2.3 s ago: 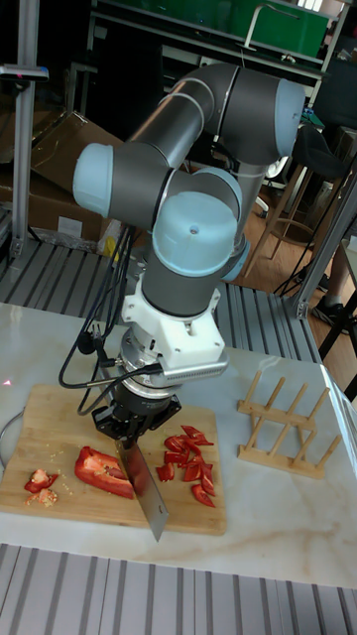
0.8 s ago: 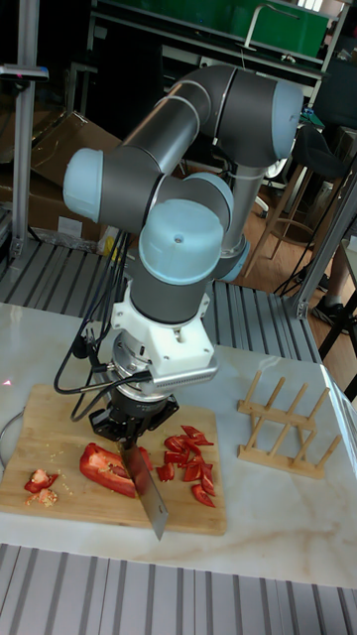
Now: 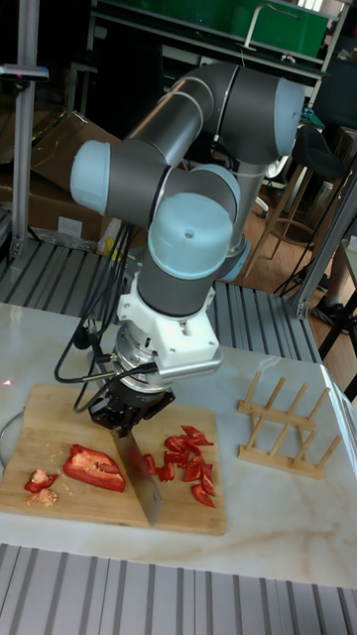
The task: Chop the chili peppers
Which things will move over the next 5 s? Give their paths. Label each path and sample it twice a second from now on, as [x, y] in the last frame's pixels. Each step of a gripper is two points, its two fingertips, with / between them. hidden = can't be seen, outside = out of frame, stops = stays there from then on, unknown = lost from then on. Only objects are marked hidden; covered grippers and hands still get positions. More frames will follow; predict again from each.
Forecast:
steel cleaver: [132, 456] [143, 442] [154, 427] [155, 423] [146, 433] [146, 440] [146, 444] [146, 444] [147, 444] [138, 453] [130, 461]
red pepper tip piece: [147, 465] [147, 465] [147, 465] [147, 465] [148, 465] [151, 465] [154, 465] [158, 465] [163, 465] stops
small red pepper piece: [166, 472] [166, 472] [166, 472] [166, 472] [166, 472] [167, 472] [169, 472] [174, 472] [178, 471] stops
black two-finger gripper: [119, 437]/[126, 435] [132, 422]/[138, 421] [144, 407]/[150, 406] [147, 402]/[153, 401] [138, 410]/[145, 409] [139, 416]/[146, 416] [139, 420]/[146, 420] [139, 420]/[146, 419] [139, 420]/[146, 419] [132, 430]/[139, 430] [125, 440]/[132, 440]

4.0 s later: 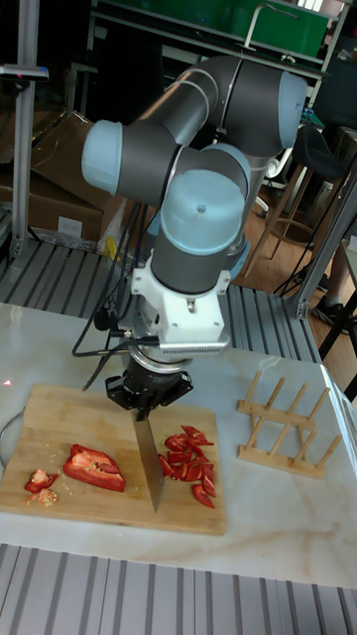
steel cleaver: [147, 444] [138, 453] [130, 461] [122, 470] [123, 473] [123, 475] [121, 478] [120, 480] [120, 481] [122, 481] [124, 480]
large red pepper section: [94, 469] [94, 469] [94, 469] [94, 469] [96, 467] [98, 465] [98, 466] [99, 466] [98, 466] [100, 467] [101, 467]
black two-finger gripper: [139, 420]/[146, 419] [132, 430]/[139, 430] [125, 440]/[132, 440] [118, 450]/[126, 451] [119, 452]/[126, 453] [119, 454]/[126, 454] [118, 457]/[125, 457] [117, 459]/[124, 459] [117, 459]/[124, 460] [119, 458]/[126, 459] [121, 458]/[128, 458]

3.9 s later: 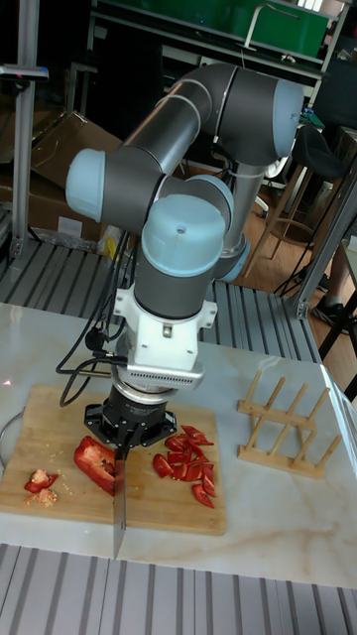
steel cleaver: [120, 482] [122, 481] [124, 480] [126, 479] [128, 479] [130, 478] [131, 477] [133, 476] [135, 476] [137, 475] [139, 474]
large red pepper section: [98, 466] [100, 467] [101, 467] [102, 468] [104, 469] [105, 469] [107, 470] [108, 471] [110, 471] [111, 472] [112, 473]
red pepper tip piece: [163, 465] [164, 465] [164, 464] [165, 464] [166, 464] [166, 463] [167, 463] [168, 462] stops
black two-finger gripper: [117, 459]/[124, 460] [119, 459]/[126, 459] [121, 458]/[127, 458] [122, 457]/[129, 457] [124, 456]/[131, 457] [126, 456]/[132, 456] [128, 455]/[134, 455] [129, 454]/[136, 454] [131, 453]/[138, 453] [133, 453]/[139, 453] [135, 452]/[141, 452]

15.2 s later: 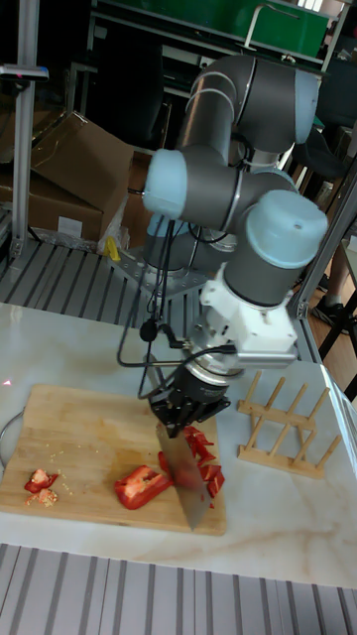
steel cleaver: [178, 459] [187, 443] [177, 434] [174, 429] [174, 428] [174, 427] [173, 425] [171, 424] [170, 423] [172, 427] [176, 431]
large red pepper section: [142, 487] [149, 487] stops
black two-finger gripper: [170, 437]/[176, 436] [178, 424]/[185, 422] [171, 415]/[177, 413] [167, 410]/[174, 409] [168, 409]/[174, 408] [168, 407]/[174, 406] [167, 406]/[173, 405] [165, 405]/[171, 404] [163, 403]/[170, 403] [166, 406]/[172, 406] [169, 410]/[176, 409]

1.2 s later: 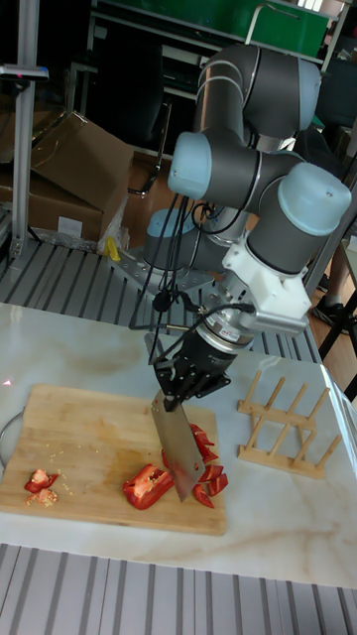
steel cleaver: [173, 430] [174, 429] [174, 427] [174, 426] [172, 425] [171, 424] [170, 424] [174, 428] [177, 433] [170, 439] [157, 445]
black two-finger gripper: [167, 411]/[173, 410] [168, 410]/[174, 409] [168, 408]/[174, 407] [168, 407]/[174, 406] [166, 405]/[172, 405] [164, 404]/[171, 404] [164, 404]/[170, 404] [167, 408]/[174, 407] [171, 411]/[177, 411] [164, 417]/[171, 416] [152, 423]/[158, 423]

